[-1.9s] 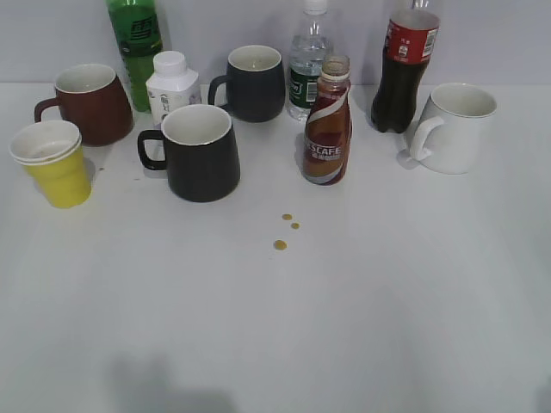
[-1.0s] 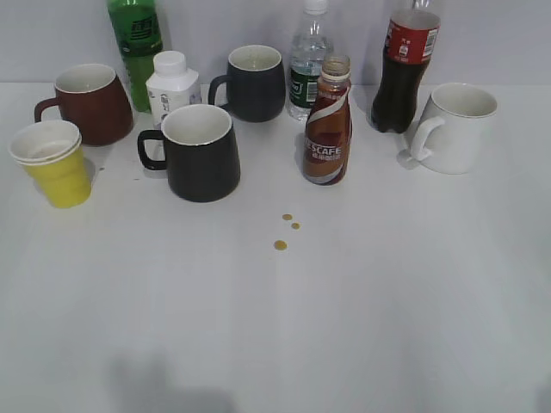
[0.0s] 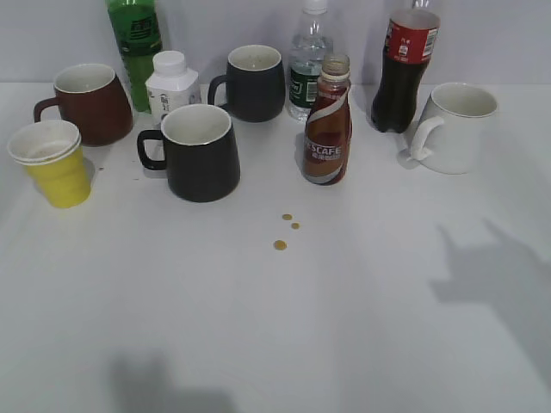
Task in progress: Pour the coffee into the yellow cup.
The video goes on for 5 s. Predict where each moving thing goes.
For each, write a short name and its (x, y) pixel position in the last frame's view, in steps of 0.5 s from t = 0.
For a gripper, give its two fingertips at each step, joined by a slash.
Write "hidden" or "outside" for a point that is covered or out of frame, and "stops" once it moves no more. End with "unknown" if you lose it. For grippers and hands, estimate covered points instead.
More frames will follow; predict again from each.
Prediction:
yellow paper cup: (53, 163) (53, 163) (53, 163) (57, 160) (65, 151) (81, 139) (78, 137) (71, 142) (116, 164) (174, 195) (209, 197)
brown Nescafe coffee bottle: (328, 123) (328, 123) (328, 123) (328, 123) (328, 123) (328, 123) (328, 123) (326, 123) (319, 121) (312, 120) (300, 106)
robot's left gripper: outside outside (22, 203)/(73, 207) (26, 170)/(77, 175) (41, 156)/(91, 160) (69, 141)/(114, 145) (77, 137)/(113, 140) (62, 140)/(97, 146) (131, 159)/(157, 176) (190, 192)/(214, 214) (219, 187)/(241, 210)
robot's right gripper: outside (414, 120)/(456, 108) (381, 133)/(427, 120) (366, 133)/(412, 122) (360, 136)/(406, 125) (359, 136)/(404, 124) (354, 132)/(398, 121) (317, 136)/(360, 122) (296, 152)/(332, 140) (293, 151)/(326, 138) (288, 119)/(318, 88)

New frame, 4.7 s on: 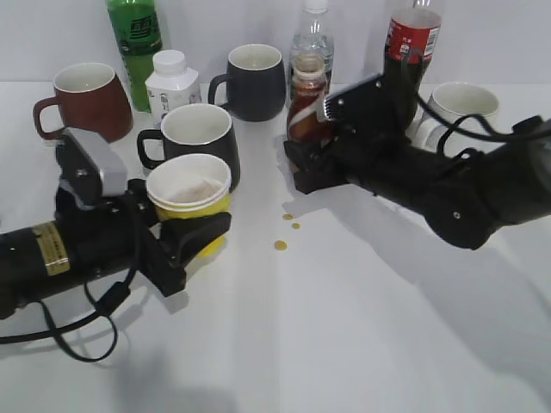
yellow paper cup: (191, 205) (219, 193) (241, 182) (244, 189) (244, 206) (243, 207) (242, 212) (241, 216) stops
brown Nescafe coffee bottle: (309, 120) (295, 99) (293, 111) (295, 115) stops
robot's left gripper: (203, 197)/(226, 219) (231, 186)/(252, 210) (254, 172)/(275, 197) (251, 182)/(272, 207) (257, 197)/(276, 225) (253, 198)/(272, 225) (254, 202)/(273, 230) (252, 208)/(271, 236) (252, 213)/(270, 242) stops
robot's right gripper: (291, 145)/(323, 127) (288, 121)/(313, 82) (293, 137)/(303, 90) (299, 135)/(302, 88) (304, 131)/(303, 85) (306, 131)/(301, 85) (307, 130)/(301, 85) stops

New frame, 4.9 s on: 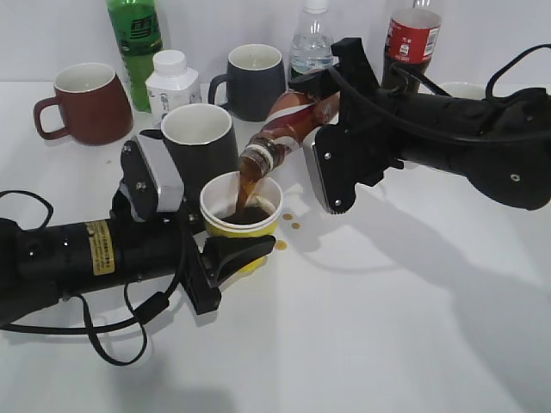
yellow paper cup: (242, 220) (240, 215) (224, 204) (169, 174) (98, 138) (51, 120) (66, 131) (83, 142) (92, 148) stops
brown Nescafe coffee bottle: (297, 118) (298, 116) (295, 109) (299, 83) (318, 58) (326, 63) (328, 70) (330, 76) (324, 95) (312, 116) (308, 118)
robot's left gripper: (252, 213)/(270, 242) (252, 213)/(270, 242) (239, 193)/(260, 220) (185, 168)/(211, 187) (89, 132)/(120, 142) (55, 119)/(88, 127) (92, 143)/(121, 149) (92, 149)/(130, 158) (73, 161)/(115, 170) (51, 181)/(96, 190) (14, 204)/(62, 203)
robot's right gripper: (308, 126)/(297, 83) (309, 125)/(301, 81) (301, 133)/(305, 86) (285, 110)/(312, 71) (304, 80)/(342, 61) (306, 96)/(343, 81) (312, 99)/(349, 86) (314, 97)/(351, 85) (299, 128)/(333, 114) (289, 144)/(322, 132) (291, 155)/(331, 140)

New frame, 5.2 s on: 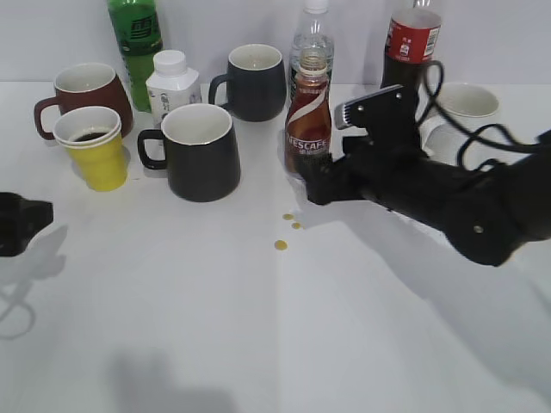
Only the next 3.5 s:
robot's left gripper: outside/(49, 210) outside outside outside outside outside outside outside
robot's right gripper: (301, 163)/(341, 147) (358, 203)/(402, 188) (494, 281)/outside outside outside outside outside outside

